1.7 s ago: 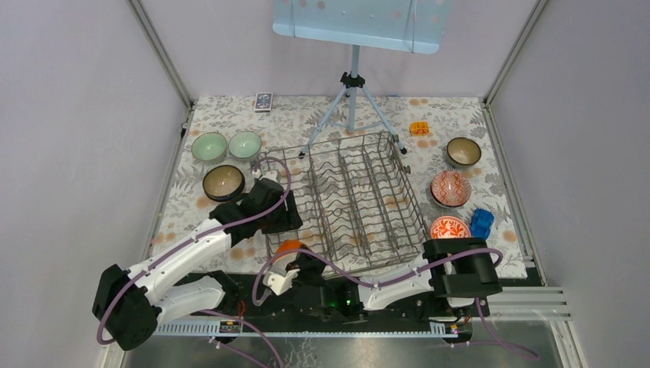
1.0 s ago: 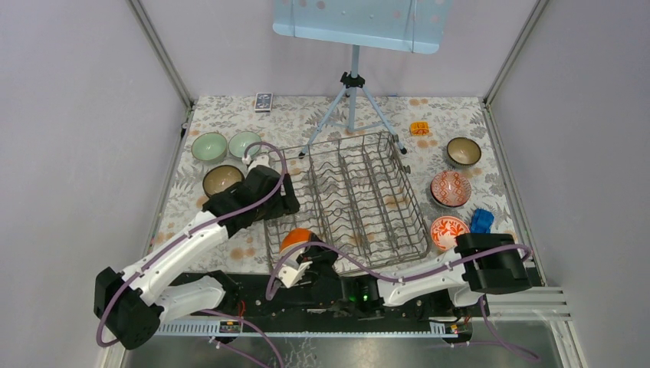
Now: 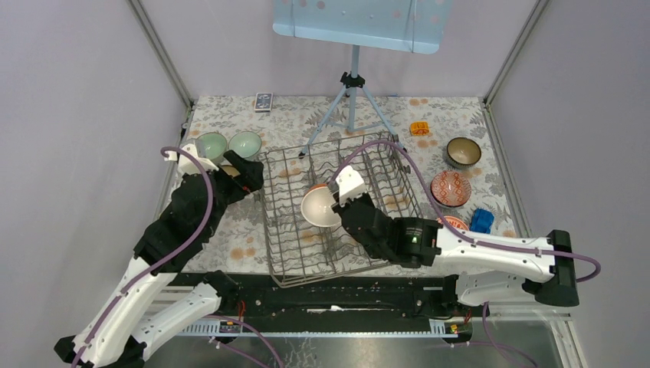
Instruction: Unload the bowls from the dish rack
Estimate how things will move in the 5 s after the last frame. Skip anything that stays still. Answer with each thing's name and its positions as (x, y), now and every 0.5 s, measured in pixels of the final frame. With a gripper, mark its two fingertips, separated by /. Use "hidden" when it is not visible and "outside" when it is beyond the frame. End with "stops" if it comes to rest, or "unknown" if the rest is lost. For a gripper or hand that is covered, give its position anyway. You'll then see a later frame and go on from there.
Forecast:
orange bowl with white interior: (321, 206) (331, 204) (338, 201) (337, 200) (334, 201) (333, 205) (337, 207) (339, 207) (338, 207) (343, 206) (374, 195)
robot's left gripper: (233, 175)/(261, 163) (262, 171)/(289, 170) (294, 184)/(321, 191) (305, 192)/(326, 199) (314, 195)/(320, 196) (315, 198)/(315, 198) (321, 201)/(322, 201) (321, 205)/(322, 205) (322, 205)/(322, 205) (321, 206)/(321, 206) (310, 197)/(340, 195)
robot's right gripper: (344, 193)/(346, 192) (354, 199)/(356, 199) (356, 198)/(358, 198) (355, 200)/(356, 200) (354, 201)/(356, 201) (345, 203)/(358, 202) (347, 199)/(372, 193) (354, 201)/(367, 197) (357, 199)/(365, 196) (359, 198)/(360, 198) (391, 188)/(392, 188)

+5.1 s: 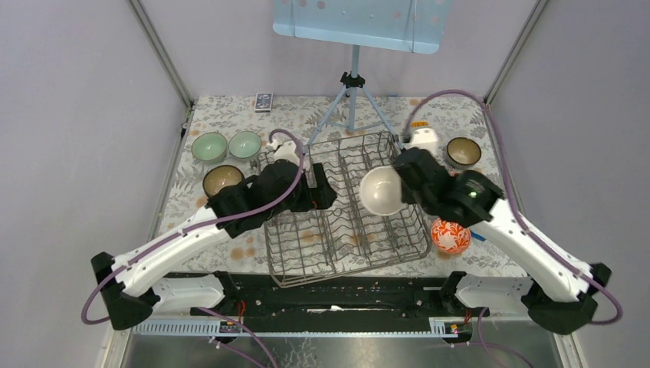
orange bowl with white interior: (383, 191) (431, 193) (451, 202) (453, 216) (451, 225) stops
robot's left gripper: (305, 196)/(335, 194) (289, 209)/(318, 205) (288, 219)/(316, 214) (293, 226)/(320, 221) (295, 228)/(322, 222) stops
robot's right gripper: (407, 184)/(407, 184) (465, 196)/(466, 197) (475, 217)/(476, 218) (468, 234)/(469, 235) (464, 242)/(465, 243) (461, 244)/(462, 245) (459, 243)/(461, 246) (457, 237)/(461, 246) (456, 221)/(469, 244) (465, 229)/(465, 230) (462, 237)/(462, 237)

